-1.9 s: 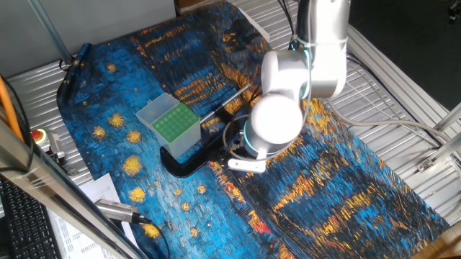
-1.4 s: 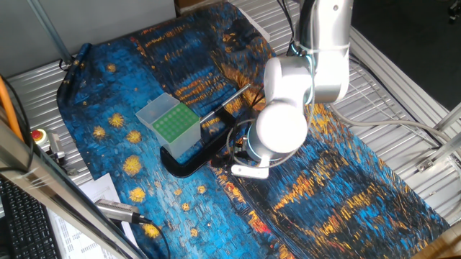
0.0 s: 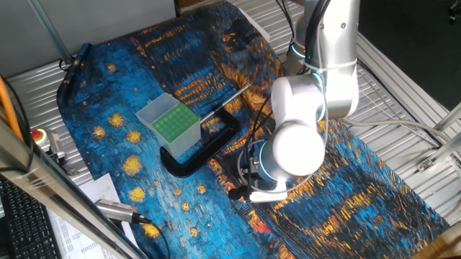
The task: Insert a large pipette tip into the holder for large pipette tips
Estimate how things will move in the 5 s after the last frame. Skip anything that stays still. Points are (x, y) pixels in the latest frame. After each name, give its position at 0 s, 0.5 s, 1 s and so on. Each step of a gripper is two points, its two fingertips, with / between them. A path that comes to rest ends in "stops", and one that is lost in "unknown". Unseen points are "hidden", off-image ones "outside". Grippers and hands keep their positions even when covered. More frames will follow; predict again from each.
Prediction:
gripper: (256, 173)/(254, 174) (256, 177)/(253, 177) (256, 179)/(250, 179) (250, 166)/(244, 167) (252, 166)/(247, 168) (254, 164)/(248, 166) (253, 162)/(247, 164) stops

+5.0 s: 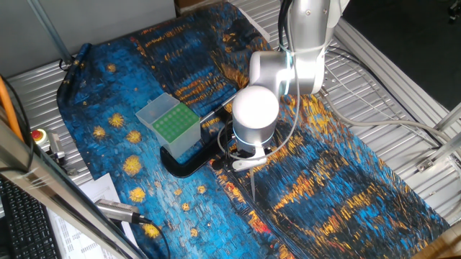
clear large pipette tip: (253, 185) (255, 184) (258, 183) (258, 178) (257, 172) (254, 165) (248, 154) (242, 147) (235, 143) (229, 140) (232, 140)
gripper: (254, 159)/(249, 161) (254, 159)/(249, 160) (253, 159)/(250, 160) (252, 157)/(249, 158) (252, 152)/(250, 153) (247, 142)/(244, 143) (240, 130)/(237, 131) (239, 129)/(236, 130) (238, 128)/(235, 129) (223, 118)/(220, 119) (219, 112)/(216, 114)

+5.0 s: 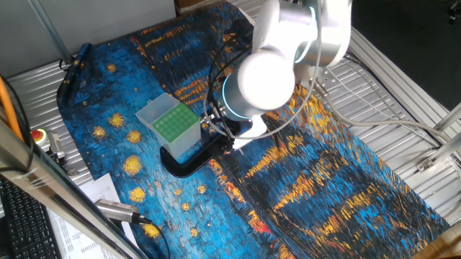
clear large pipette tip: (232, 140) (225, 129) (217, 124) (209, 120) (203, 120) (188, 109) (183, 102) (181, 101) hidden hidden hidden
gripper: (218, 113)/(216, 115) (215, 109)/(212, 111) (199, 100)/(196, 101) (192, 92)/(189, 94) (190, 91)/(187, 93) (175, 80)/(172, 82) (169, 73)/(167, 75) (169, 72)/(166, 74) (168, 72)/(164, 74) (158, 65)/(155, 66) (159, 70)/(156, 71)

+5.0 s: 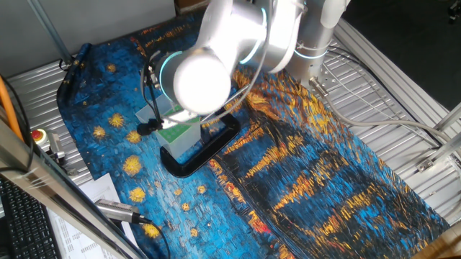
gripper: (158, 68)/(155, 69) (160, 71)/(157, 72) (160, 70)/(157, 72) (162, 67)/(159, 69) (162, 69)/(159, 70) (162, 70)/(159, 72) (163, 72)/(160, 73) (165, 75)/(162, 76) stops

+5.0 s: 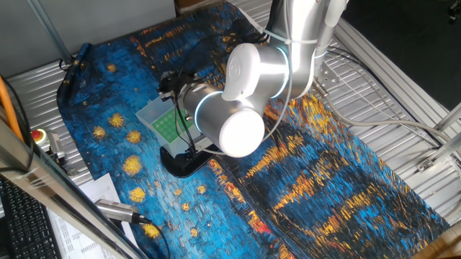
gripper: (168, 75)/(165, 76) (169, 77)/(166, 78) (171, 78)/(168, 80) (171, 79)/(168, 81) (173, 81)/(170, 83) (175, 82)/(172, 84) (175, 83)/(172, 84) (176, 84)/(173, 85) (177, 85)/(174, 86) (179, 87)/(176, 88) (180, 88)/(177, 89)

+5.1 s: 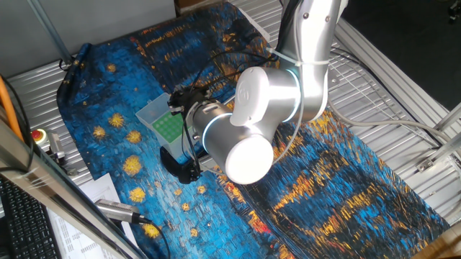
gripper: (180, 88)/(177, 89) (183, 88)/(177, 90) (182, 86)/(176, 88) (170, 81)/(168, 81) (161, 75)/(161, 75) (153, 66)/(153, 66) (148, 61)/(148, 61) (147, 63)/(147, 63) (152, 66)/(152, 66) stops

